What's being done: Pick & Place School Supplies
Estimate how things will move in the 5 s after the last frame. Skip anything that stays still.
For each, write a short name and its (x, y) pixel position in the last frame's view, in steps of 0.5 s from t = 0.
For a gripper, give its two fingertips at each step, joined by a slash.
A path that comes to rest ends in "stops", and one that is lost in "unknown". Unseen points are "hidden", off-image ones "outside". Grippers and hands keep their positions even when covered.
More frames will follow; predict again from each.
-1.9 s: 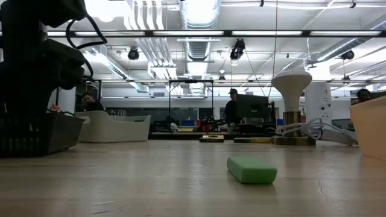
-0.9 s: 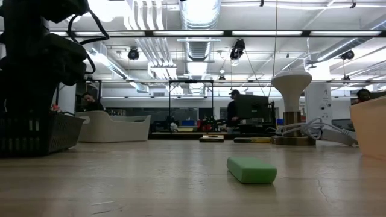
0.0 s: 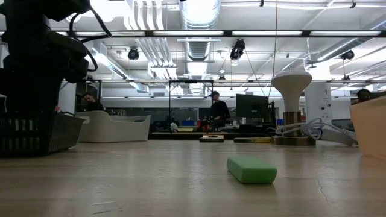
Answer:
robot's left gripper: (33, 122)/(47, 115) (72, 107)/(85, 99) (153, 3)/outside outside outside outside stops
robot's right gripper: outside outside outside/(192, 3) outside/(217, 22) (207, 31)/(237, 58) (211, 71)/(260, 98) (221, 108)/(272, 123) (222, 103)/(269, 117) (224, 126)/(270, 138) (213, 142)/(260, 156) (227, 158)/(274, 170)

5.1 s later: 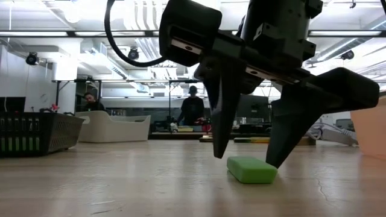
green eraser: (252, 170) (252, 170) (252, 170) (252, 170) (252, 170) (279, 168) (305, 166) (312, 163) (312, 163) (312, 163) (309, 159)
robot's right gripper: (232, 161)/(279, 173) (196, 105)/(236, 125) (175, 69)/(188, 91) (172, 107)/(180, 112) (191, 148)/(195, 144) (255, 182)/(241, 171) (303, 157)/(281, 149) (281, 53)/(276, 73) (314, 116)/(299, 122) (322, 147)/(305, 150) (318, 167)/(308, 165)

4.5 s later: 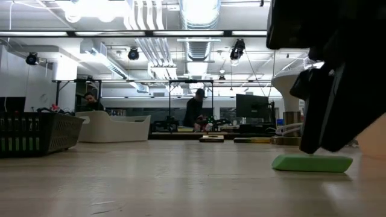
green eraser: (312, 163) (309, 159) (306, 155) (305, 154) (301, 142) (282, 95) hidden hidden hidden hidden hidden
robot's right gripper: (322, 147)/(305, 150) (318, 167)/(308, 165) (311, 158)/(305, 158) (314, 162)/(314, 162) (310, 154)/(310, 154) (276, 57)/(275, 61) outside outside outside outside outside

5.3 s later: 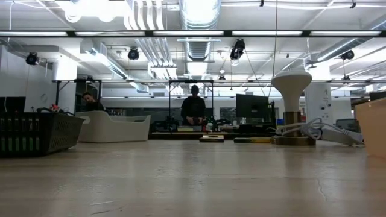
green eraser: hidden hidden hidden hidden hidden hidden (123, 26) (48, 75) (32, 106) (27, 132) (27, 142)
robot's left gripper: outside outside outside outside outside outside (119, 30)/(119, 28) (48, 68)/(47, 66) (23, 107)/(23, 105) (31, 113)/(30, 109) (41, 115)/(40, 108)

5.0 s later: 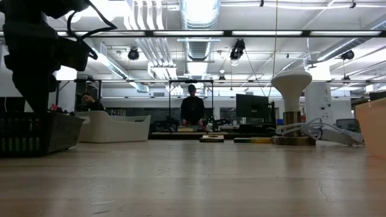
robot's left gripper: (41, 115)/(40, 108) (93, 64)/(94, 52) outside outside outside outside (187, 14)/(194, 4) (193, 58)/(200, 52) (192, 69)/(194, 68) (186, 75)/(187, 76) (190, 68)/(193, 68)
robot's right gripper: outside outside outside outside outside outside/(250, 9) (252, 17)/(263, 24) (262, 17)/(271, 24) (236, 36)/(241, 37) (215, 43)/(221, 44) (239, 57)/(240, 63)

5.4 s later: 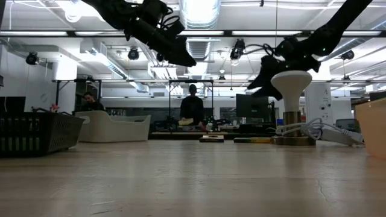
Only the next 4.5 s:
brass lamp with white bulb: (293, 108) (293, 108) (293, 108) (293, 108) (294, 107) (295, 105) (302, 103) (311, 101) stops
white power strip with cord: (335, 134) (335, 134) (335, 134) (335, 134) (336, 135) (337, 135) (340, 135) (344, 135) stops
robot's left gripper: (192, 65)/(195, 64) (191, 65)/(195, 64) (191, 65)/(195, 64) (191, 66)/(195, 65) (190, 68)/(194, 67) (190, 68)/(194, 67) (189, 70)/(193, 69) (189, 70)/(193, 69) (189, 73)/(195, 64) (184, 83)/(191, 75)
robot's right gripper: (247, 88)/(250, 96) (266, 100)/(276, 106) (283, 98)/(299, 103) (294, 124)/(311, 127) (286, 128)/(303, 132) (284, 128)/(303, 133) (292, 121)/(312, 128) (272, 118)/(288, 124) (233, 84)/(238, 88) (230, 86)/(233, 90)

